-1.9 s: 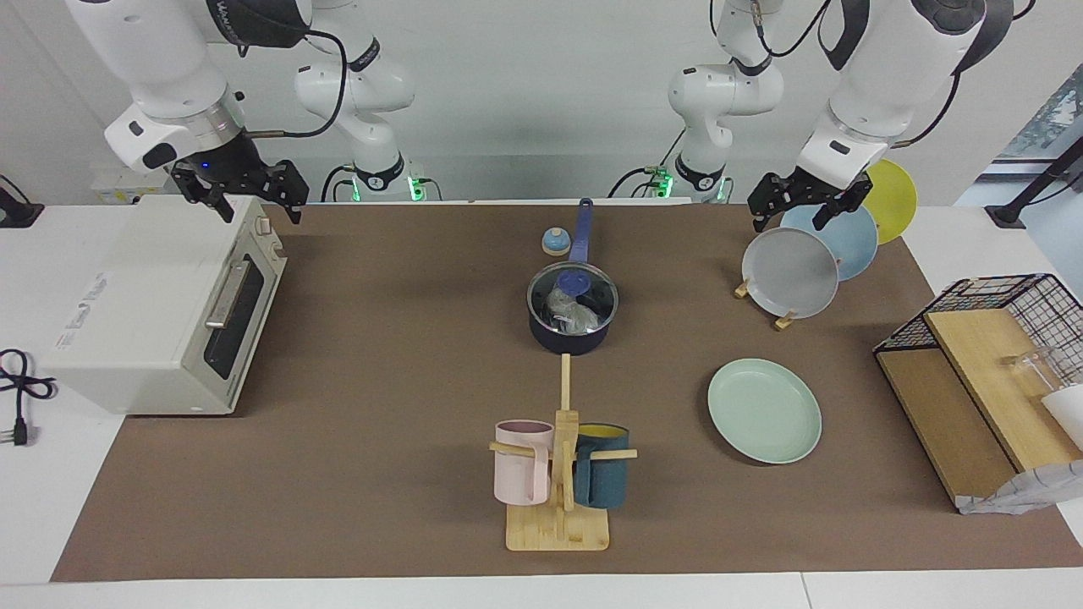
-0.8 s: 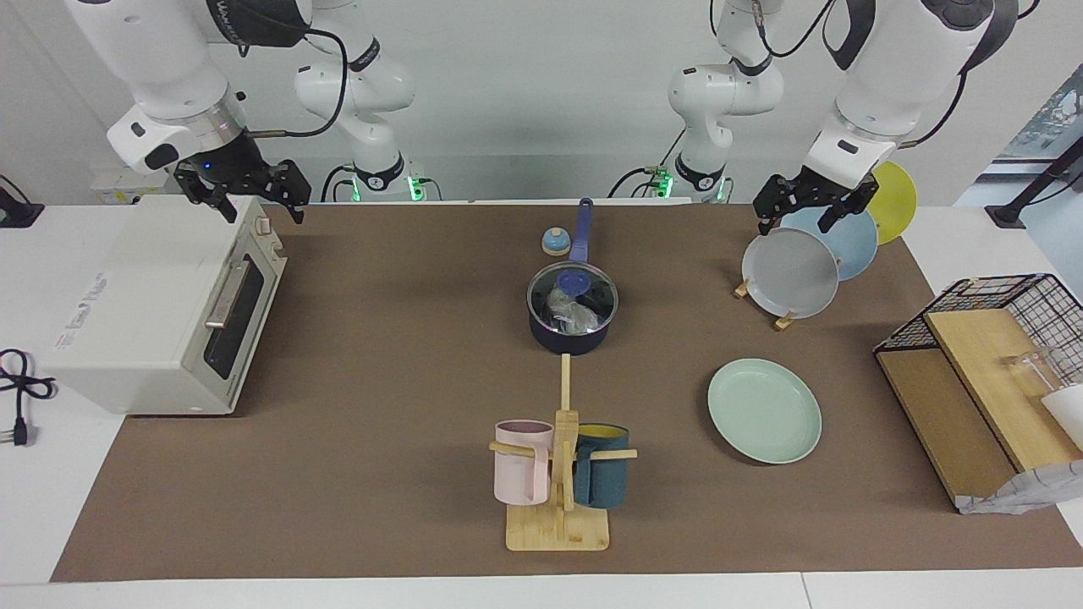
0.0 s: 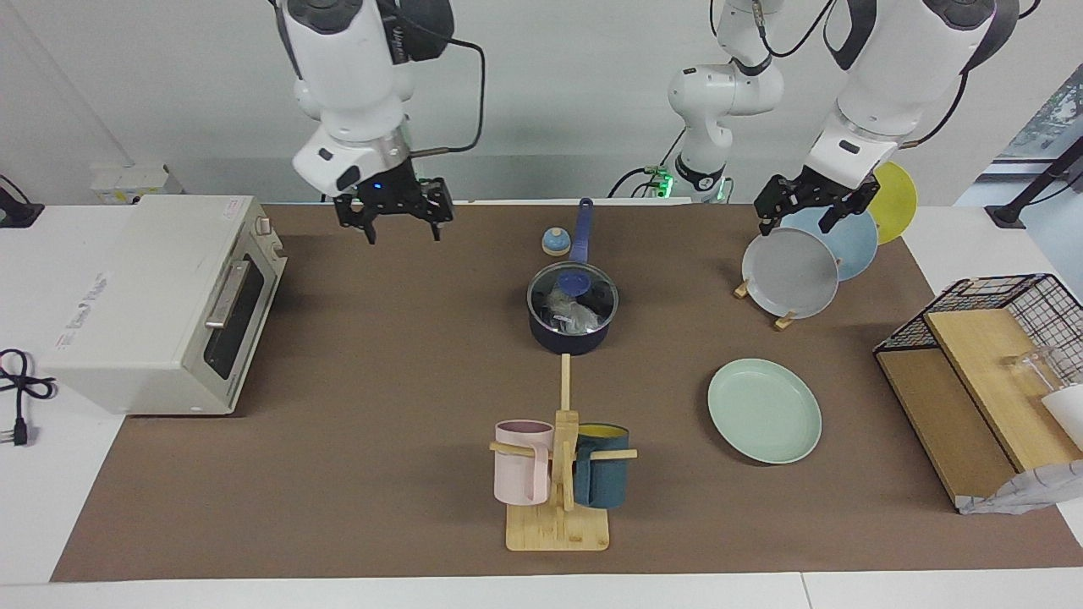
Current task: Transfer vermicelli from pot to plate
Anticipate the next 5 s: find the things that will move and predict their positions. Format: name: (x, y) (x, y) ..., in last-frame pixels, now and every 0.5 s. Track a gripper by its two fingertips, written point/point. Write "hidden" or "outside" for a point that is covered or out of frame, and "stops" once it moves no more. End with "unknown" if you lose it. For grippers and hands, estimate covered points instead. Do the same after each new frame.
glass lid with blue knob: (572, 298) (572, 298) (572, 298) (572, 298) (572, 298) (572, 298) (572, 298) (527, 307) (481, 316) (397, 341) (363, 359)
robot's left gripper: (768, 231)/(823, 228) (771, 234)/(827, 230) (774, 235)/(829, 231) (775, 235)/(830, 231) (776, 241)/(832, 237) (777, 245)/(833, 242) (769, 246)/(825, 243) (763, 248)/(819, 245) (683, 267)/(738, 270) (580, 310)/(628, 314) (564, 305)/(610, 309)
robot's right gripper: (399, 247)/(457, 244) (539, 281)/(590, 283) (546, 294)/(595, 295) (547, 295)/(595, 296) (553, 288)/(598, 288) (554, 289)/(591, 289) (556, 290)/(589, 290) (528, 288)/(563, 288) (438, 310)/(475, 305) (359, 336)/(398, 328) (341, 357)/(377, 347)

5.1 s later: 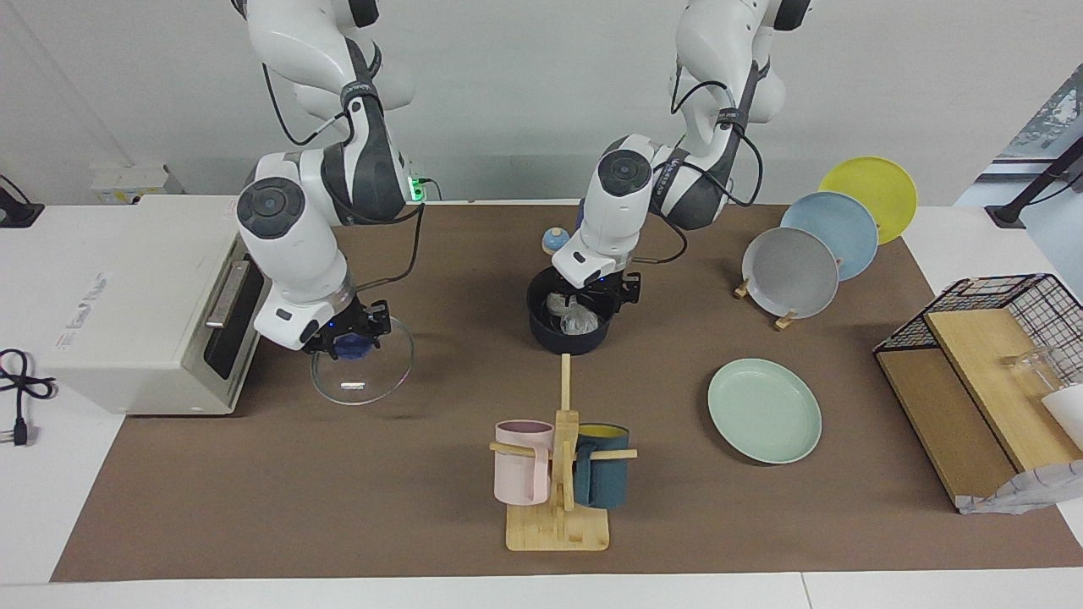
white vermicelli bundle: (572, 311) (572, 311) (572, 312) (585, 309) (620, 292) (671, 315) (735, 367) (770, 401) stops
robot's left gripper: (563, 304)/(608, 308) (550, 304)/(594, 308) (550, 312)/(590, 315) (570, 312)/(580, 313) (598, 274)/(608, 274) (717, 292)/(727, 292) (783, 373)/(792, 373) (773, 396)/(782, 396) (767, 397)/(785, 398) (777, 335)/(830, 338) (787, 247)/(843, 249)
robot's right gripper: (341, 358)/(377, 348) (332, 362)/(367, 353) (339, 367)/(373, 358) (338, 367)/(376, 357) (316, 349)/(368, 335) (258, 245)/(320, 237) (250, 234)/(311, 230) (237, 241)/(299, 237) (237, 236)/(298, 232) (232, 235)/(293, 232) (217, 228)/(279, 226)

